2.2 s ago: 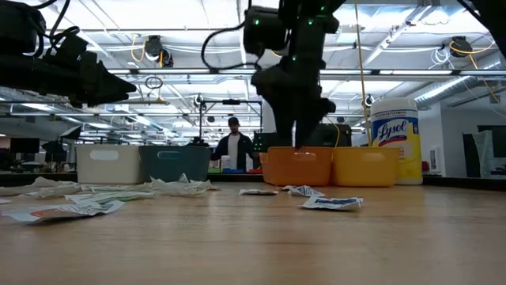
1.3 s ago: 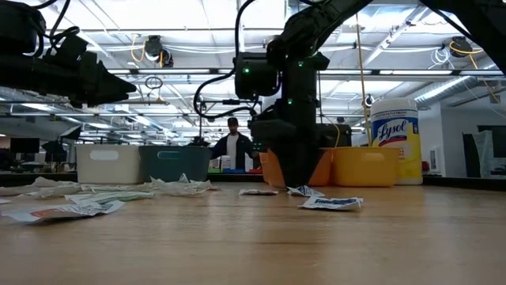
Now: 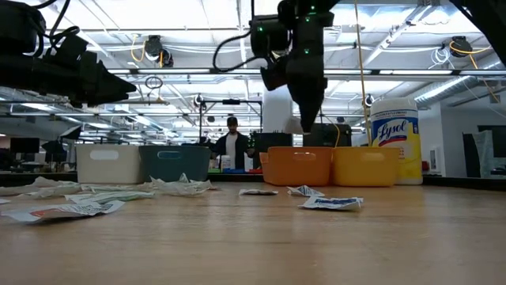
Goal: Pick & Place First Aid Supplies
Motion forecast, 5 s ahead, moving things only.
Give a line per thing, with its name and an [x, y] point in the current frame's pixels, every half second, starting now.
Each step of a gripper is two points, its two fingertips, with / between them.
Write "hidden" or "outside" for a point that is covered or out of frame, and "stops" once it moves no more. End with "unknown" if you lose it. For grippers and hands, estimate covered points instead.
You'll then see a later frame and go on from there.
small white packet: [297, 126] [297, 136] [296, 145] hidden hidden hidden hidden hidden hidden hidden hidden
crumpled blue and white packet: [305, 192] [305, 192] [305, 192] [305, 192] [305, 192] [305, 192] [305, 192] [305, 192] [305, 192] [307, 192] [309, 179]
robot's right gripper: [310, 130]/[310, 130] [312, 136]/[312, 136] [300, 151]/[300, 151] [295, 163]/[296, 163] [295, 150]/[301, 149] [300, 136]/[312, 137] [288, 129]/[301, 131] [290, 119]/[304, 123] [293, 146]/[307, 149] [306, 196]/[319, 195] [311, 193]/[312, 193]

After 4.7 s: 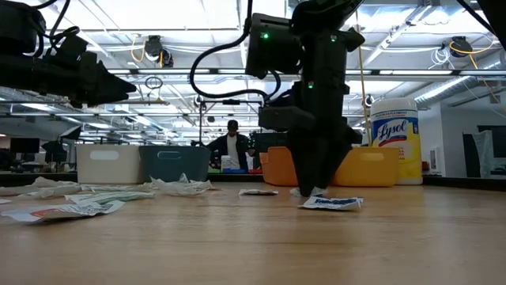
crumpled blue and white packet: [308, 192] [309, 171] [305, 129] [297, 117] [296, 128] [292, 137] hidden hidden hidden hidden hidden
robot's right gripper: [306, 197]/[317, 195] [314, 176]/[315, 176] [315, 125]/[315, 125] [302, 118]/[302, 118] [301, 127]/[301, 127] [292, 141]/[292, 141] [296, 170]/[296, 170] [295, 162]/[296, 160] [293, 133]/[306, 134] [278, 125]/[295, 127] [265, 109]/[280, 115]

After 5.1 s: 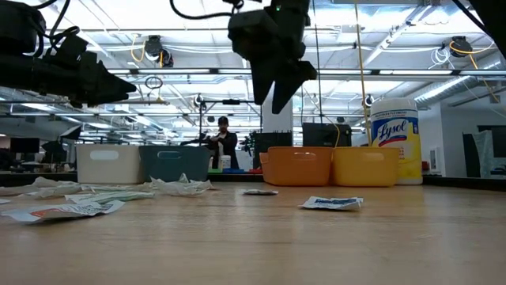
flat white packet: [259, 192] [259, 192] [258, 192] [258, 192] [265, 171] [291, 135] hidden hidden hidden hidden hidden
robot's right gripper: [263, 106]/[278, 113] [252, 146]/[267, 149] [263, 193]/[275, 189] [261, 191]/[262, 190] [268, 169]/[268, 169] [293, 132]/[293, 132] [296, 128]/[296, 128] [301, 133]/[301, 133] [290, 156]/[290, 156] [291, 150]/[296, 147] [296, 127]/[308, 126]

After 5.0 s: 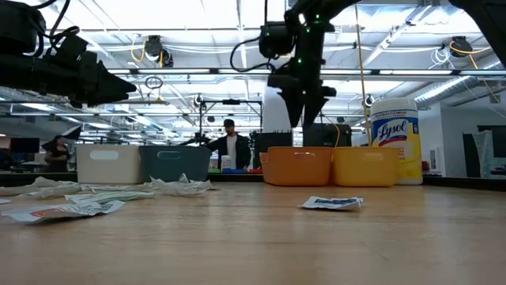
white packet with blue lettering: [332, 203] [332, 203] [332, 203] [332, 203] [332, 204] [330, 195] [330, 150] [321, 116] [312, 132] hidden hidden
robot's right gripper: [296, 127]/[308, 126] [294, 113]/[305, 114] [315, 88]/[327, 95] [327, 118]/[336, 122] [340, 196]/[344, 187] [330, 205]/[331, 202] [338, 144]/[338, 144] [321, 119]/[321, 119] [310, 134]/[310, 134] [301, 138]/[301, 138] [295, 164]/[295, 164]

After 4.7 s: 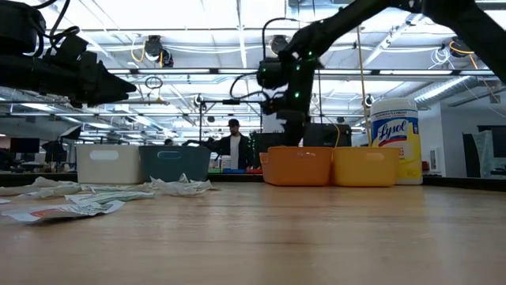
robot's right gripper: [294, 150]/[294, 150] [294, 162]/[295, 160] [258, 107]/[271, 107] [301, 50]/[315, 53] [344, 66]/[356, 72] [361, 81]/[371, 93] [370, 91]/[379, 102] [378, 104]/[387, 114] [380, 98]/[388, 109] [378, 81]/[386, 94] [378, 80]/[386, 93]

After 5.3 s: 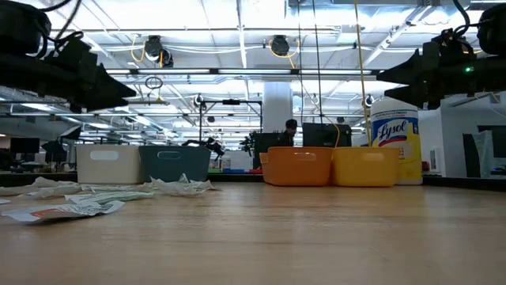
robot's left gripper: [131, 103]/[138, 93] [127, 104]/[137, 92] [132, 97]/[148, 83] [127, 67]/[159, 48] [85, 51]/[130, 33] [85, 54]/[146, 26] [55, 46]/[128, 32] [44, 53]/[120, 37] [38, 77]/[116, 65] [30, 154]/[85, 156] [30, 203]/[90, 212]

